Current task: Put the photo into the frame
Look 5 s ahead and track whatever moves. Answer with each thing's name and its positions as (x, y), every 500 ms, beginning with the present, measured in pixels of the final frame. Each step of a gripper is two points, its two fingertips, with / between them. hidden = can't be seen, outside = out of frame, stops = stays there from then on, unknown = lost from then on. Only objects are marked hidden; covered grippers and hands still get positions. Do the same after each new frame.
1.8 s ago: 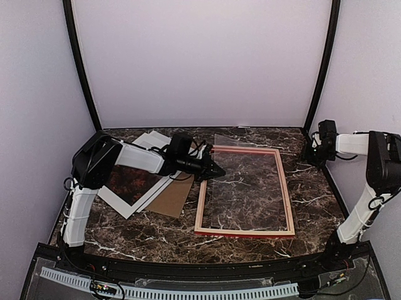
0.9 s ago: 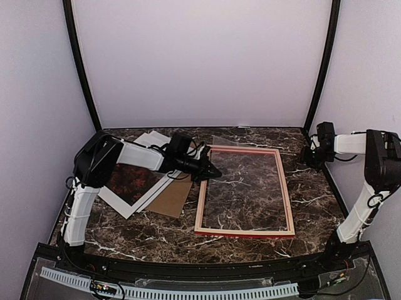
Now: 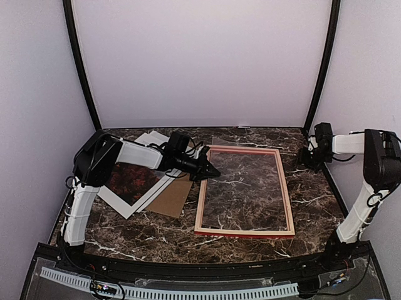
robot's right gripper: (295, 162)/(305, 166) (294, 163)/(304, 167) (293, 164)/(304, 167) (292, 166)/(303, 170) (291, 166)/(303, 170) (290, 165)/(304, 169) stops

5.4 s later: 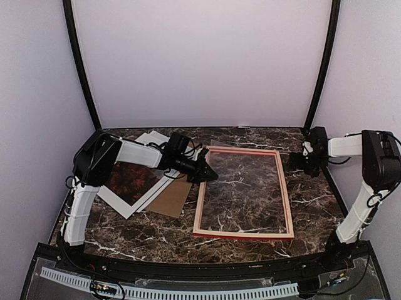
robot's left gripper: (216, 179)/(217, 178) (216, 181)/(219, 178) (217, 183)/(222, 179) (217, 184)/(222, 180) (216, 185)/(222, 181) (216, 185)/(223, 180) (211, 184)/(220, 180) (203, 180)/(213, 177) (195, 176)/(206, 176) (175, 163)/(190, 165) (133, 155)/(151, 154)
robot's right gripper: (286, 166)/(304, 172) (280, 167)/(298, 171) (268, 165)/(286, 169) (244, 167)/(259, 170) (240, 173)/(254, 176) (239, 175)/(254, 178) (240, 176)/(254, 178) (240, 176)/(254, 178) (242, 175)/(258, 177) (263, 164)/(284, 165) (268, 164)/(289, 165)

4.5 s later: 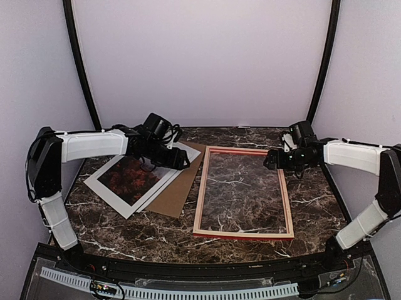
clear glass pane: (243, 189) (243, 189) (243, 189) (243, 189) (243, 189) (243, 189) (243, 189) (245, 189) (252, 188) (259, 186) (259, 186)
wooden picture frame: (243, 191) (243, 191) (243, 191) (243, 191) (243, 191) (243, 191) (243, 191) (245, 190) (252, 189) (259, 187) (259, 187)
white mat border: (137, 171) (137, 171) (137, 171) (137, 171) (140, 175) (146, 180) (154, 185) stops
red forest photo: (147, 168) (147, 168) (147, 168) (147, 168) (149, 171) (155, 174) (162, 176) stops
robot's left gripper: (172, 163)/(188, 165) (131, 155)/(149, 154) (106, 152)/(121, 146) (107, 160)/(121, 155) (107, 168)/(120, 163) (116, 185)/(129, 179) (114, 190)/(128, 183) (112, 187)/(129, 181) (110, 187)/(124, 180) stops
robot's right gripper: (264, 164)/(284, 165) (268, 164)/(289, 165) (245, 173)/(265, 172) (233, 181)/(252, 178) (231, 184)/(250, 181) (214, 182)/(233, 178) (181, 204)/(198, 197) (178, 205)/(195, 199) (188, 201)/(206, 196) (186, 201)/(203, 196) (179, 196)/(195, 191)

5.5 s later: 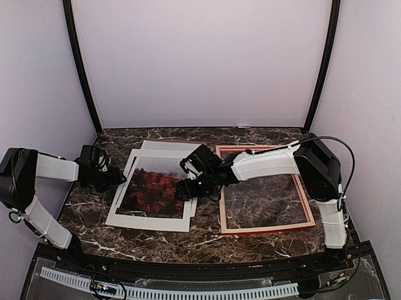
white mat border: (156, 187) (154, 186) (152, 184) (144, 187) (138, 189) (138, 189) (140, 190) (142, 192) (143, 192) (145, 192) (147, 192)
red forest photo: (165, 176) (163, 176) (161, 176) (160, 176) (160, 176) (160, 176) (165, 176) (171, 176) stops
robot's left gripper: (113, 186)/(126, 180) (113, 188)/(126, 181) (114, 190)/(125, 184) (113, 195)/(123, 189) (111, 190)/(120, 184) (103, 187)/(118, 179) (100, 190)/(116, 183) (100, 195)/(115, 188) (100, 200)/(115, 193) (103, 203)/(117, 194) (107, 206)/(119, 198)
robot's right gripper: (176, 198)/(193, 194) (174, 198)/(191, 195) (170, 198)/(186, 195) (168, 198)/(184, 195) (167, 199)/(183, 195) (169, 198)/(185, 194) (186, 189)/(202, 184) (187, 196)/(204, 191) (174, 212)/(191, 209) (170, 219)/(186, 219) (169, 220)/(184, 222)

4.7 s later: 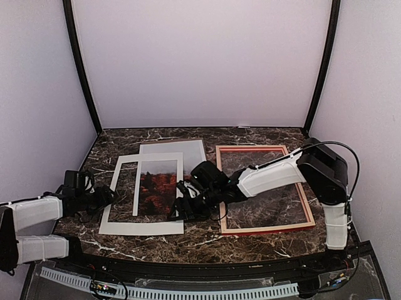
white mat border: (146, 192) (149, 192) (151, 192) (151, 191) (154, 185) (194, 169) (250, 168) (259, 174) (263, 179) stops
robot's left gripper: (105, 205)/(118, 196) (110, 207)/(121, 199) (111, 208)/(122, 200) (111, 209)/(122, 201) (110, 202)/(122, 194) (107, 182)/(120, 174) (112, 180)/(125, 173) (117, 181)/(130, 174) (122, 178)/(135, 172) stops
robot's right gripper: (168, 220)/(184, 222) (172, 217)/(185, 221) (178, 213)/(190, 219) (182, 213)/(187, 216) (182, 205)/(182, 205) (228, 173)/(228, 173) (283, 177)/(284, 177) (294, 192)/(294, 192) (302, 196)/(302, 196) (301, 196)/(302, 196) (296, 199)/(298, 199)

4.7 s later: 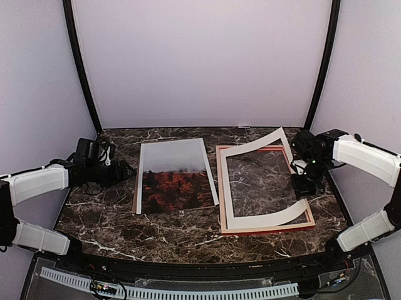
robot's left gripper: (123, 179)/(136, 173) (124, 180)/(137, 174) (124, 180)/(137, 174) (125, 181)/(138, 175) (125, 179)/(139, 173) (126, 180)/(140, 174) (128, 182)/(143, 177) (128, 182)/(143, 177) (130, 183)/(145, 178) (133, 184)/(147, 179) (138, 186)/(152, 181)
robot's right gripper: (298, 198)/(299, 198) (295, 200)/(298, 200) (293, 200)/(303, 199) (292, 194)/(310, 192) (291, 185)/(309, 185) (284, 173)/(299, 175) (233, 165)/(248, 164) (196, 179)/(211, 176) (200, 183)/(215, 180) (205, 182)/(219, 180) (204, 182)/(217, 181)

